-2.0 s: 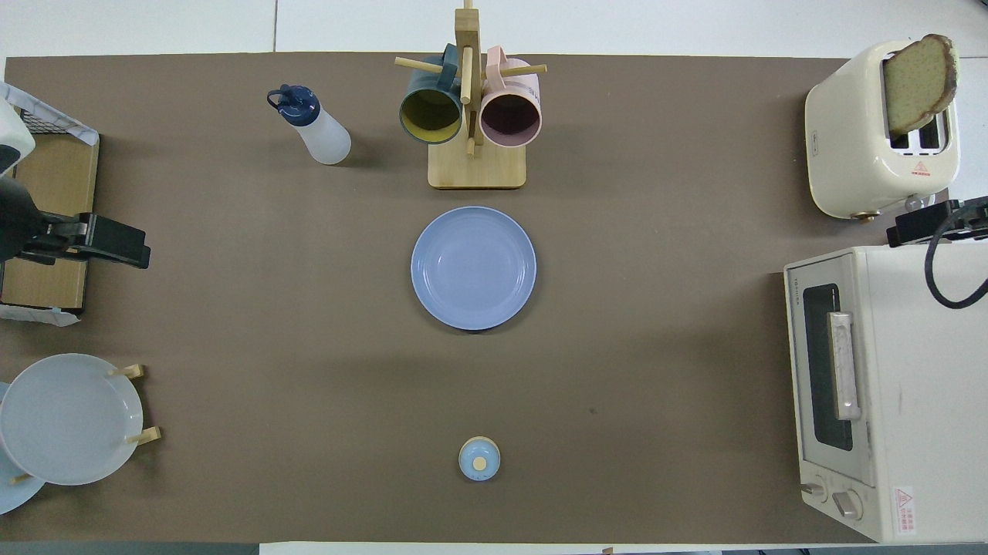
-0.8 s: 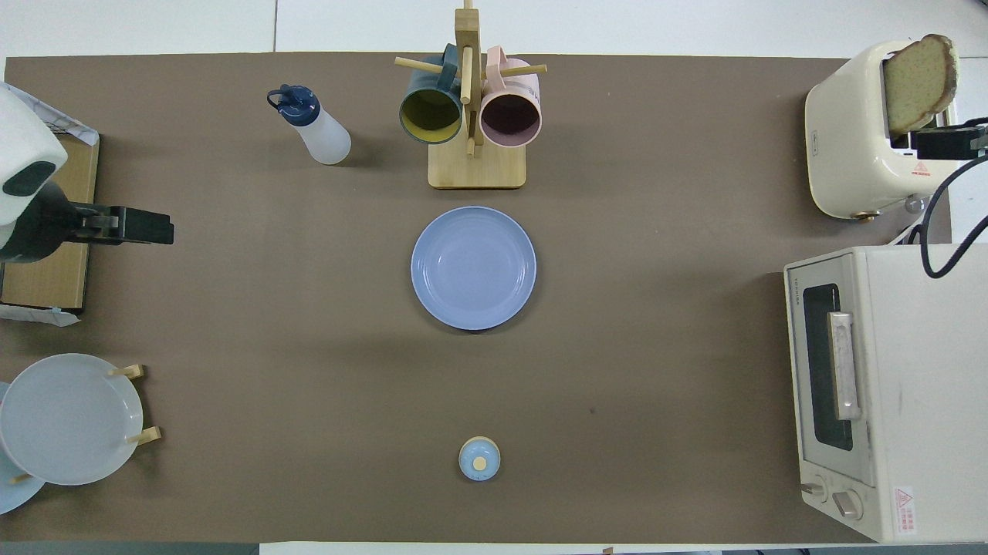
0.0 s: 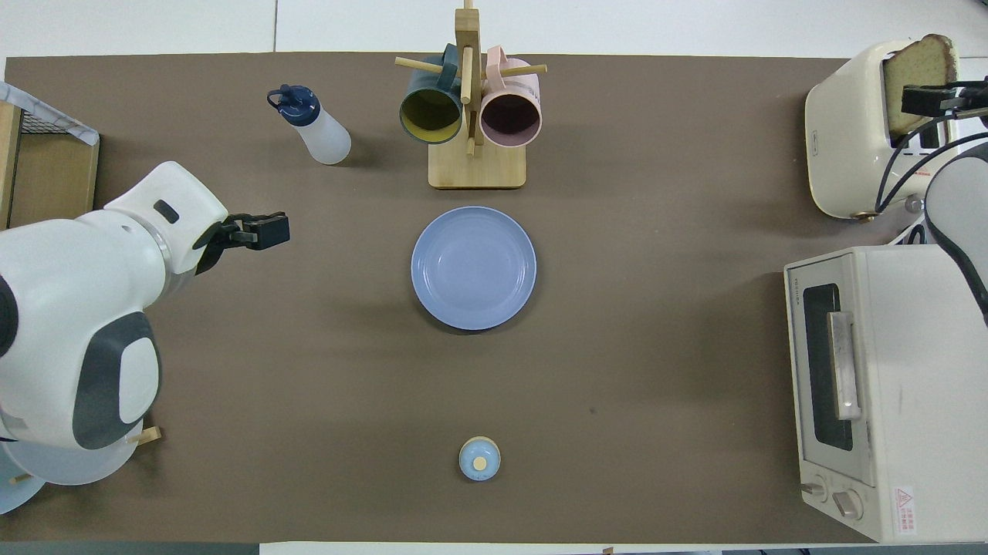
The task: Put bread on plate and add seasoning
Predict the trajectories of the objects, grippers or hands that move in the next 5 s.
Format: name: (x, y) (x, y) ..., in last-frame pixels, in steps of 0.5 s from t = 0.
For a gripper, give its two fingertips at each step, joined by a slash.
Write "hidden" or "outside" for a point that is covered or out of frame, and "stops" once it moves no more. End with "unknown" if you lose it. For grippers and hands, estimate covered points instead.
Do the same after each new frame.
slice of bread: (914, 89) (914, 89) (895, 91) (844, 110) (737, 142) (600, 198) (473, 236) (440, 258) (435, 263) (435, 266) (440, 272)
robot's left gripper: (277, 216)/(210, 214) (325, 209)/(266, 208) (345, 202)/(290, 201) (343, 178)/(290, 181) (356, 163)/(303, 169) (343, 144)/(289, 149) (349, 136)/(295, 140) (343, 123)/(289, 128) (340, 121)/(285, 126) (339, 123)/(292, 127) (331, 121)/(300, 124)
robot's right gripper: (986, 78)/(909, 87) (958, 68)/(913, 77) (946, 46)/(937, 49) (880, 65)/(873, 67) (743, 107)/(736, 110) (612, 161)/(606, 162) (487, 211)/(481, 211) (445, 241)/(440, 241) (439, 248)/(435, 248) (441, 248)/(436, 248) (451, 259)/(446, 259)

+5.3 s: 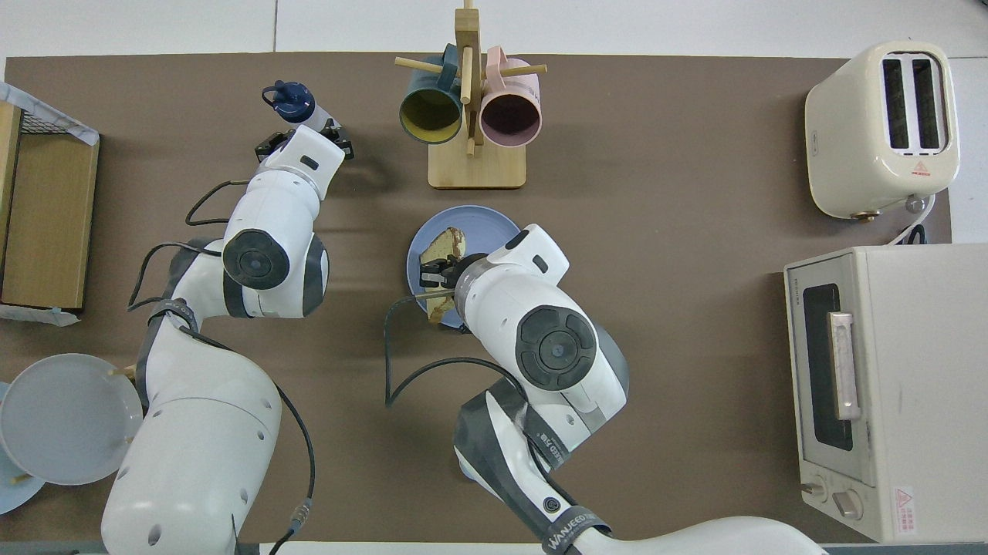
slice of bread: (443, 276) (455, 275) (472, 275) stops
squeeze bottle with blue cap: (310, 125) (298, 112) (285, 102) (274, 125) (292, 194) (323, 277) (352, 343) (363, 374) stops
robot's left gripper: (328, 120)/(302, 123) (315, 109)/(289, 112) (302, 102)/(273, 102) (296, 137)/(266, 129) (294, 211)/(269, 192) (325, 304)/(313, 274) (352, 373)/(347, 339) (366, 402)/(363, 366) stops
robot's right gripper: (455, 260)/(450, 260) (482, 256)/(448, 255) (535, 223)/(474, 222) (604, 200)/(536, 198) (712, 213)/(634, 211) (905, 245)/(818, 245) (918, 267)/(829, 267) (939, 255)/(850, 257) (939, 254)/(851, 261) (778, 300)/(703, 287) (508, 359)/(423, 336)

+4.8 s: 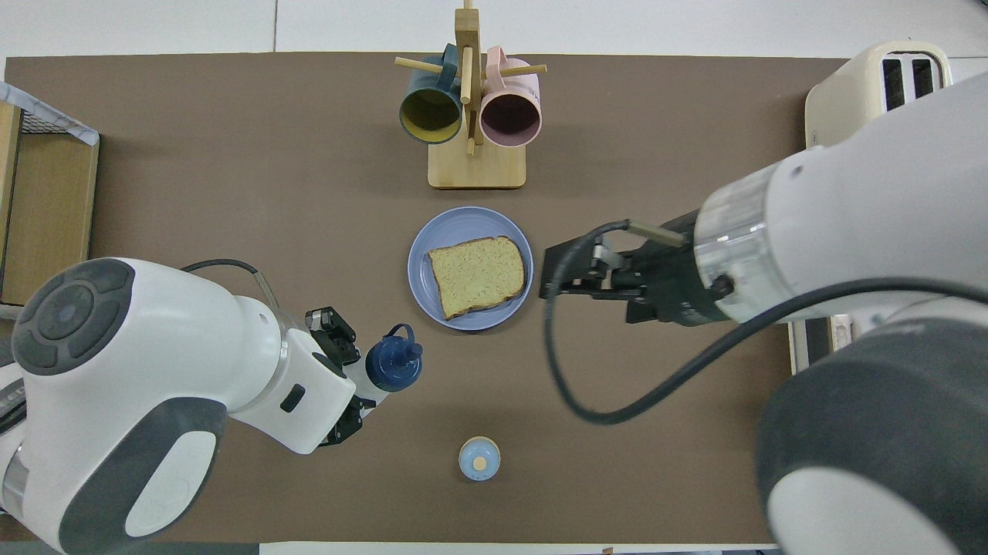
squeeze bottle with blue cap: (369, 378) (369, 378) (369, 378) (369, 378) (371, 376) (373, 375) (375, 373) (374, 373) (364, 362) (348, 325) (356, 269)
robot's left gripper: (366, 400)/(363, 364) (366, 400)/(363, 365) (366, 399)/(363, 364) (367, 398)/(364, 362) (369, 396)/(365, 361) (369, 397)/(365, 362) (370, 392)/(366, 357) (372, 397)/(368, 361) (351, 386)/(346, 351) (336, 341)/(329, 309) (342, 282)/(336, 252)
robot's right gripper: (628, 310)/(549, 287) (458, 375)/(394, 361) (428, 352)/(398, 346) (433, 349)/(403, 345) (434, 351)/(409, 347) (424, 350)/(414, 348) (442, 319)/(437, 318) (494, 287)/(468, 277) (848, 214)/(767, 214) (930, 249)/(842, 249) (960, 269)/(872, 269)

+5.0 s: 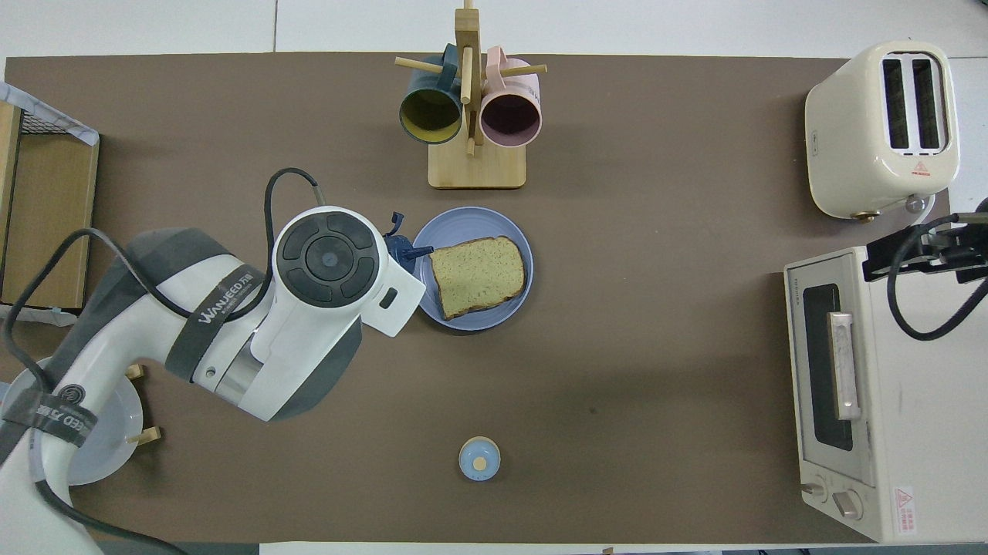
squeeze bottle with blue cap: (355, 270) (364, 261) (359, 262) (354, 258) (349, 250) (349, 236) (365, 237) (381, 241) (364, 226) (369, 226) (390, 244)
robot's left gripper: (343, 282)/(337, 252) (340, 286)/(336, 256) (346, 279)/(344, 250) (333, 271)/(332, 241) (324, 261)/(324, 231) (324, 241)/(327, 211) (329, 236)/(334, 206) (374, 256)/(382, 226) (333, 226)/(339, 197) (349, 230)/(356, 201) (371, 247)/(378, 218)
robot's right gripper: (958, 270)/(870, 269) (973, 258)/(887, 257) (970, 245)/(883, 244) stops

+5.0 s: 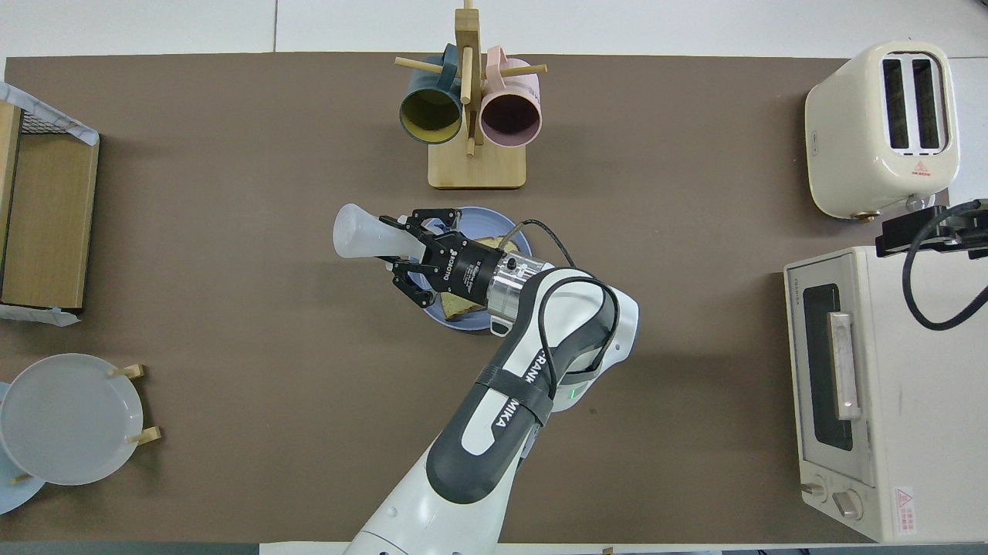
squeeze bottle with blue cap: (392, 245) (351, 217) (328, 206) (297, 198) (257, 175) (172, 166) (178, 159) (216, 156) (262, 156) (275, 150) (288, 139)
robot's left gripper: (371, 247)/(379, 218) (328, 223)/(333, 194) (304, 210)/(307, 179) (283, 213)/(279, 181) (209, 199)/(192, 166) (167, 191)/(141, 164) (193, 182)/(162, 165) (239, 167)/(207, 161) (286, 157)/(257, 154) (292, 148)/(264, 144) (306, 130)/(279, 126)

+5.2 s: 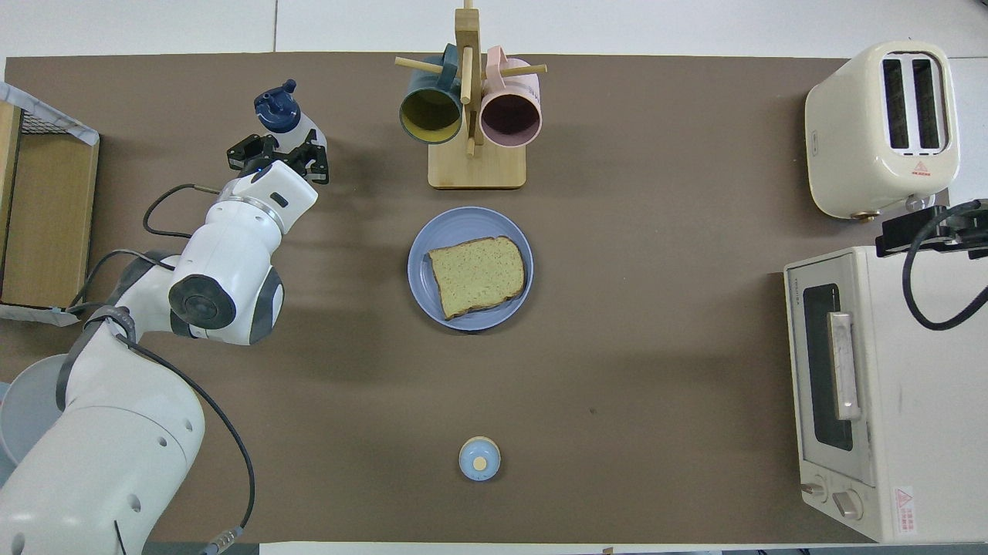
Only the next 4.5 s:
robot's left gripper: (309, 130)/(282, 126) (316, 137)/(289, 133) (320, 133)/(295, 131) (328, 135)/(302, 132) (332, 136)/(299, 132) (339, 145)/(286, 138) (331, 182)/(276, 175) (377, 236)/(323, 226) (410, 260)/(353, 254) (399, 245)/(329, 245)

